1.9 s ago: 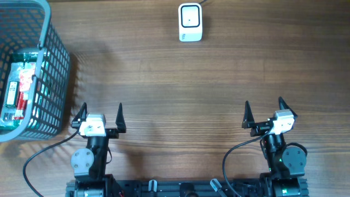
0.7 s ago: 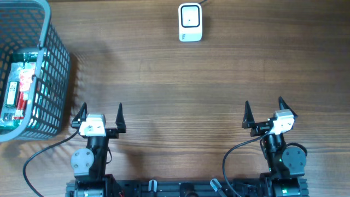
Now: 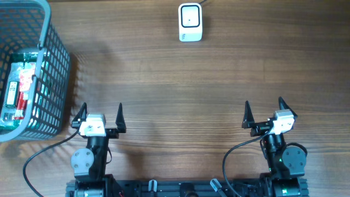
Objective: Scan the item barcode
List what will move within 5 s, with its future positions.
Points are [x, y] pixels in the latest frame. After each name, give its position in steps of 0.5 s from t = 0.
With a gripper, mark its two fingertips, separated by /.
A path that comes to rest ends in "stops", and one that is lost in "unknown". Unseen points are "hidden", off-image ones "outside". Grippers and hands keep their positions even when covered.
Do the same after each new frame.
small red and white tissue pack: [26, 80] [26, 80] [26, 80] [26, 80] hidden hidden [26, 80] [26, 80] hidden hidden [30, 62]
left gripper: [85, 102]/[121, 102] [84, 101]/[120, 101] [77, 99]/[117, 99] [48, 84]/[102, 83] [17, 26]/[78, 25] [6, 48]/[43, 47] [1, 63]/[25, 62] [8, 71]/[31, 70] [15, 76]/[33, 77] [18, 76]/[33, 76] [10, 63]/[31, 63]

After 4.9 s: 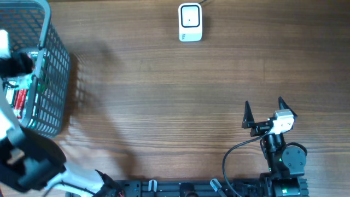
green-lidded jar: [42, 82] [42, 82] [43, 83] [42, 85] hidden hidden [115, 65] [154, 78] [198, 93] [204, 97] [208, 101]
mint green wipes packet: [27, 76] [27, 76] [29, 76] [29, 76] [17, 60] [0, 36] [100, 39] [151, 54] [206, 71] [215, 77] [221, 82]
small red and white tissue pack: [30, 63] [30, 54] [32, 50] [32, 50] [32, 51] [32, 53] hidden [32, 53] stops
left gripper: [12, 63]/[32, 63] [4, 62]/[28, 61] [8, 68]/[34, 66] [17, 77]/[39, 78] [12, 72]/[32, 73] [0, 57]/[14, 57] [55, 60]/[73, 60] [138, 70]/[159, 72] [191, 83]/[209, 89] [201, 88]/[219, 96] [182, 82]/[205, 91]

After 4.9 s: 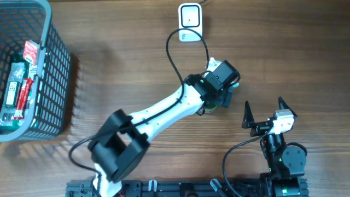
red stick sachet: [23, 99] hidden hidden [23, 99] [23, 99] [24, 99] [26, 99] [27, 99] [30, 99] stops
left gripper: [209, 91]/[227, 101] [73, 46]/[117, 48] [10, 52]/[43, 52] [2, 81]/[19, 81] [4, 87]/[28, 86] [6, 90]/[28, 89] [10, 92]/[28, 91] [12, 93]/[28, 93] [14, 93]/[29, 93] [16, 92]/[28, 91] [16, 91]/[28, 90]

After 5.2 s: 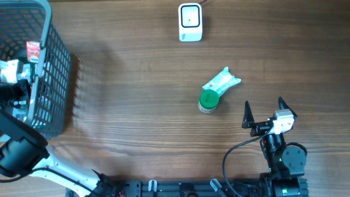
green 3M gloves bag: [30, 92] [32, 91] [34, 89] [35, 87] [36, 86] [34, 85] [34, 86] [12, 80] [37, 65] [115, 64] [148, 84]
red stick sachet: [33, 99] [39, 98] [40, 96] [43, 93] [44, 91] [43, 89] [42, 90] hidden [65, 67] [115, 70] [156, 89]
small red and white tissue pack: [34, 52] [36, 51] [37, 49] [38, 47] [39, 47] [40, 47] [38, 48] [37, 57] hidden [39, 64] [39, 64]
left gripper: [16, 91]/[28, 90] [24, 90]/[35, 90] [26, 89]/[37, 89] [29, 86]/[39, 86] [31, 84]/[41, 85] [30, 84]/[39, 85] [30, 85]/[39, 85] outside [55, 68]/[71, 67] [106, 70]/[122, 69] [146, 80]/[163, 83]

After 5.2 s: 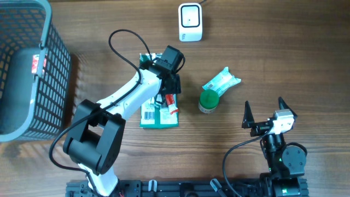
small red and white tissue pack: [39, 64] [39, 64] [39, 64] [39, 64] [39, 64] [39, 64] hidden [58, 42] [125, 87] [136, 104] [136, 104]
left gripper: [160, 83]/[176, 88] [111, 66]/[130, 68] [23, 33]/[37, 32] [0, 47]/[18, 46] [18, 59]/[38, 57] [29, 64]/[42, 62] outside [43, 48]/[63, 47] [116, 81]/[138, 83] [122, 85]/[145, 92] [106, 75]/[123, 85]

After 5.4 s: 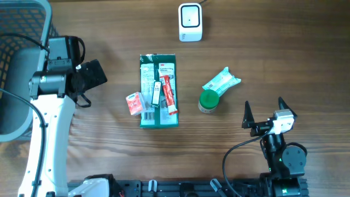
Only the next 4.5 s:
right gripper: [247, 101]/[280, 97] [247, 101]/[280, 97] [249, 95]/[285, 87] [252, 89]/[289, 78] [255, 84]/[294, 68] [230, 86]/[268, 82] [209, 89]/[247, 92] [197, 93]/[234, 97] [196, 95]/[231, 100] [199, 100]/[225, 105]

